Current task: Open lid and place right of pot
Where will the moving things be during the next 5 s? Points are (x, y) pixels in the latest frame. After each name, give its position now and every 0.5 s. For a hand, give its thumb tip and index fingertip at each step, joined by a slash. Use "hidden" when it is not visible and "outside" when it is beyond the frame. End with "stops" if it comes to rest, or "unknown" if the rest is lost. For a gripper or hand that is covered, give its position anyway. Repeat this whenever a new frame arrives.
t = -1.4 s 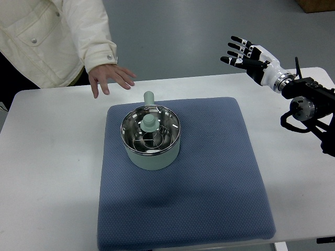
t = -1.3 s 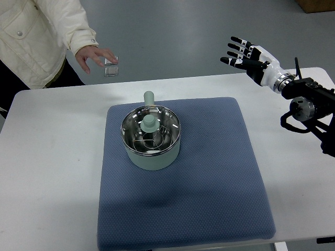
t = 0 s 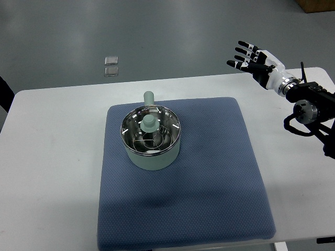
white and black robot hand: (227, 63)/(234, 56) (215, 67)/(219, 54) (202, 72)/(204, 51) (176, 94)/(152, 60) (157, 116)/(121, 92) (151, 124)/(118, 113) (152, 125)/(126, 119) (154, 124)/(131, 120) (157, 123)/(135, 120) (157, 124)/(138, 122) (157, 124)/(139, 123)

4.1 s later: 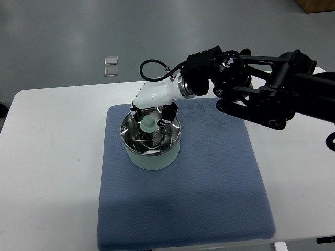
glass lid with green knob: (151, 129) (151, 129) (151, 129) (151, 129) (150, 129) (156, 124) (184, 102) (211, 110) (214, 136) (213, 142) (213, 143)
white and black robot hand: (158, 123)/(137, 121) (157, 124)/(138, 122) (157, 124)/(140, 123) (156, 124)/(141, 124) (154, 123)/(141, 124) (160, 118)/(146, 119) (189, 96)/(176, 94) (217, 104)/(204, 102) (220, 130)/(207, 128) (225, 139)/(195, 121) (215, 108)/(190, 73)

